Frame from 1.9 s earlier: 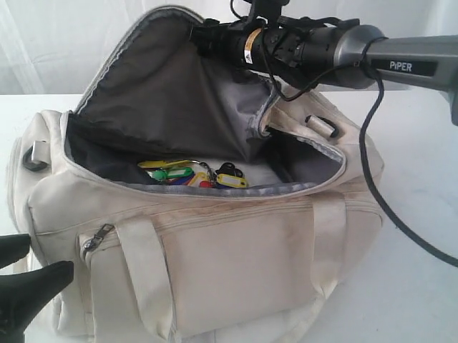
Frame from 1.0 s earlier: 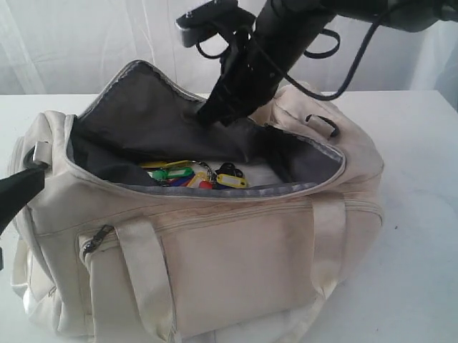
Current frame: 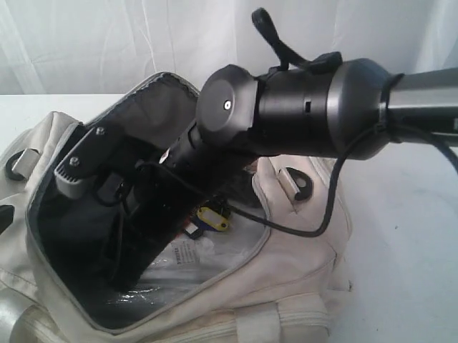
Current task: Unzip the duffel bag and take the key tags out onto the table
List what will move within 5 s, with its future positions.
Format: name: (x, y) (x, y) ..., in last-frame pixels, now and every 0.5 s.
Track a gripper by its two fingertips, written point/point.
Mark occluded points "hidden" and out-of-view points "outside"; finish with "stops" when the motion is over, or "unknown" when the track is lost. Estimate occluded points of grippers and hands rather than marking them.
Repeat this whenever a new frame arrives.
bunch of colourful key tags: (188, 206) (186, 206) (184, 206) (193, 186) (221, 138) (248, 89) (328, 104) (409, 167) (382, 211) (385, 231) (386, 246)
robot's right gripper: (104, 267)/(113, 251) (129, 237)/(151, 198) (136, 222)/(161, 185) (166, 241)/(182, 201) (166, 227)/(174, 210) (185, 118)/(192, 107) (379, 19)/(390, 7) (397, 165)/(405, 156) (360, 210)/(368, 203) (364, 227)/(371, 220) (345, 205)/(379, 188)

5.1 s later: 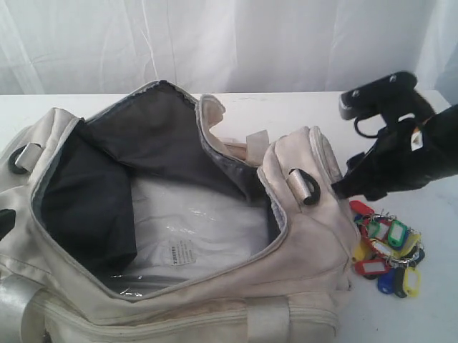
robot's left gripper: outside/(17, 214) outside outside outside outside outside outside outside outside stops
robot's right gripper: (347, 182)/(383, 165) (449, 106)/outside outside stops

